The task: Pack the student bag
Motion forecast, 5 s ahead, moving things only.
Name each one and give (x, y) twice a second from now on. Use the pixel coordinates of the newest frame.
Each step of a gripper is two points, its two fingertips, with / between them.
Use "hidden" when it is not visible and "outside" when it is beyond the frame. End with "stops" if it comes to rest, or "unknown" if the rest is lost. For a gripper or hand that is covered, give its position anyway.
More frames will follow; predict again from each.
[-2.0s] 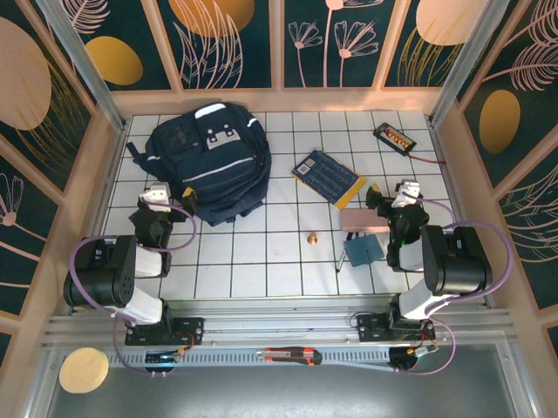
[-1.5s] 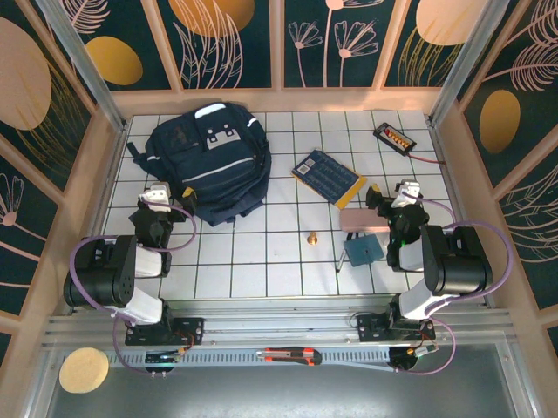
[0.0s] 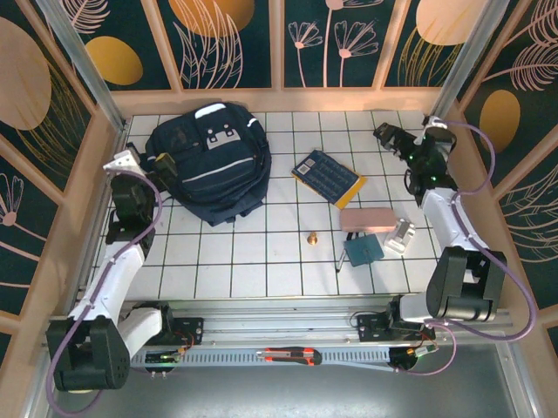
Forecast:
navy blue backpack: (209, 162) (209, 162) (209, 162) (208, 162) (209, 162) (210, 164) (209, 167) (208, 171) (211, 177) (214, 184) (217, 191)
robot's left gripper: (131, 170)/(161, 157) (186, 167)/(217, 165) (204, 184)/(234, 191) (202, 188)/(229, 193) (205, 185)/(230, 192) (226, 178)/(250, 190) (226, 177)/(243, 185) (228, 186)/(246, 195) (223, 186)/(235, 191) (226, 195)/(227, 195) (229, 202)/(230, 202)
robot's right gripper: (390, 131)/(417, 144) (297, 146)/(318, 155) (268, 159)/(288, 169) (258, 165)/(271, 173) (261, 170)/(261, 170) (257, 155)/(257, 155) (251, 172)/(251, 172) (251, 171)/(251, 171) (250, 171)/(251, 171) (274, 158)/(293, 166) (286, 194)/(296, 183)

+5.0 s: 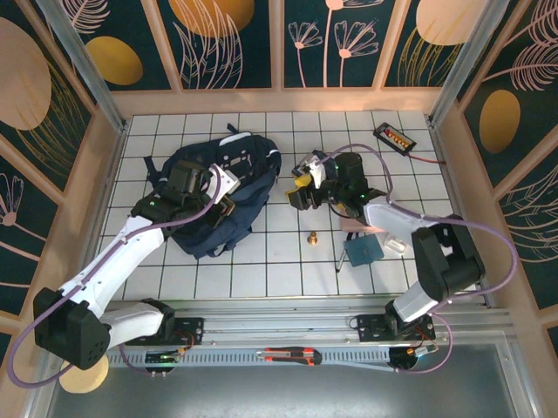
navy blue backpack: (217, 191) (216, 193) (215, 194) (215, 194) (215, 194) (218, 191) (223, 187) (226, 183) stops
robot's left gripper: (229, 202)/(230, 202) (229, 206)/(229, 207) (227, 207)/(228, 207) (226, 206)/(227, 207) (226, 206)/(226, 207) (226, 206)/(226, 207) (222, 205)/(223, 206) (215, 198)/(216, 199) stops
robot's right gripper: (286, 194)/(295, 183) (274, 193)/(281, 179) (270, 190)/(277, 177) (273, 192)/(281, 180) (271, 188)/(278, 178) (273, 188)/(275, 185) (276, 190)/(276, 190) (283, 203)/(283, 203) (283, 202)/(283, 201) (281, 194)/(281, 193) (280, 198)/(280, 198)

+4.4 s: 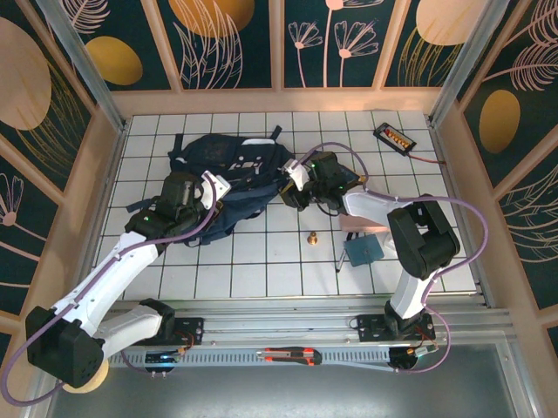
navy blue backpack: (222, 183) (227, 182) (228, 182) (227, 183) (226, 185) (224, 185) (224, 185) (223, 185) (229, 185) (233, 186) (236, 187)
robot's left gripper: (214, 199)/(215, 200) (212, 198)/(213, 199) (214, 199)/(215, 199) (217, 195)/(218, 195) (218, 198)/(218, 198) (217, 198)/(218, 198) (217, 198)/(218, 199) (217, 198)/(218, 199) (218, 199)/(218, 200) (226, 201)/(226, 202) (235, 208)/(235, 209)
robot's right gripper: (281, 195)/(284, 193) (280, 197)/(280, 197) (278, 217)/(282, 214) (288, 210)/(299, 200) (281, 200)/(292, 188) (279, 194)/(288, 185) (279, 195)/(286, 188) (282, 194)/(282, 194) (282, 204)/(283, 204) (281, 203)/(281, 203) (277, 210)/(277, 210)

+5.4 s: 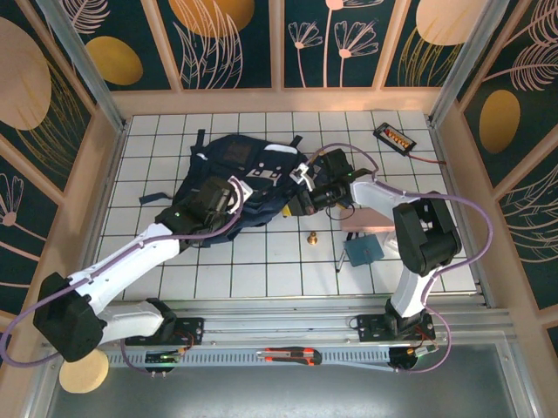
navy blue backpack: (238, 184) (243, 183) (249, 181) (250, 183) (249, 184) (249, 184) (247, 185) (244, 187) stops
robot's left gripper: (229, 205)/(230, 205) (232, 199)/(233, 200) (240, 191)/(241, 192) (241, 191)/(241, 192) (241, 191)/(241, 191) (241, 191)/(241, 191) (240, 192)/(241, 192) (237, 197)/(238, 197) (237, 197)/(237, 198) (237, 198)/(237, 198) (235, 194)/(236, 194)
robot's right gripper: (283, 213)/(283, 213) (279, 213)/(283, 213) (299, 220)/(307, 214) (297, 213)/(305, 204) (292, 202)/(300, 194) (294, 200)/(300, 196) (291, 196)/(298, 190) (291, 196)/(297, 191) (293, 195)/(293, 194) (290, 203)/(290, 203) (288, 218)/(296, 207)

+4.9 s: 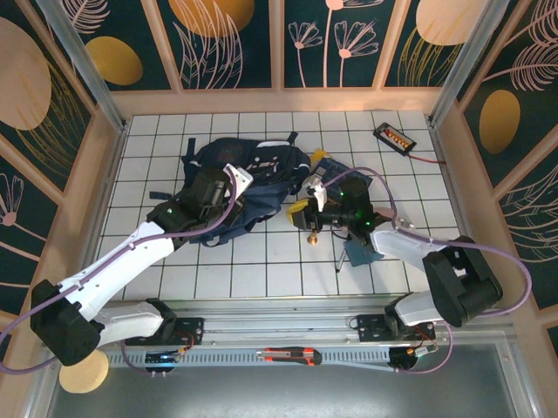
navy blue backpack: (241, 185) (240, 186) (239, 187) (238, 188) (237, 188) (235, 187) (236, 189) (236, 190) (238, 191) (242, 196) (243, 197)
robot's left gripper: (235, 194)/(235, 194) (232, 195)/(233, 196) (231, 199)/(232, 199) (231, 199)/(232, 199) (231, 198)/(232, 199) (230, 199)/(231, 199) (241, 206)/(242, 206) (240, 206)/(240, 206) (245, 206)/(246, 207) (255, 179)/(281, 199) (270, 187)/(291, 202)
robot's right gripper: (287, 215)/(290, 210) (288, 206)/(297, 196) (284, 198)/(292, 187) (281, 201)/(287, 192) (283, 194)/(283, 194) (277, 206)/(277, 206) (267, 211)/(268, 211) (280, 215)/(280, 215) (270, 217)/(270, 217) (288, 227)/(288, 227) (294, 222)/(294, 222)

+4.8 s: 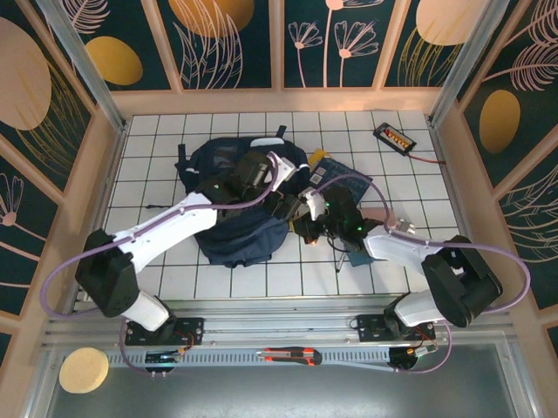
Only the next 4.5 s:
robot's left gripper: (271, 181)/(294, 200) (274, 187)/(292, 199) (281, 192)/(296, 202) (285, 200)/(287, 201) (283, 176)/(284, 177) (299, 149)/(303, 150) (261, 175)/(290, 185) (280, 183)/(308, 193) (270, 203)/(293, 212) (280, 199)/(281, 199)
robot's right gripper: (291, 223)/(292, 223) (289, 222)/(290, 221) (287, 220)/(287, 220) (288, 224)/(288, 224) (288, 222)/(289, 222) (275, 231)/(275, 231) (295, 228)/(295, 228) (293, 230)/(293, 229) (291, 233)/(291, 233) (289, 228)/(289, 228)

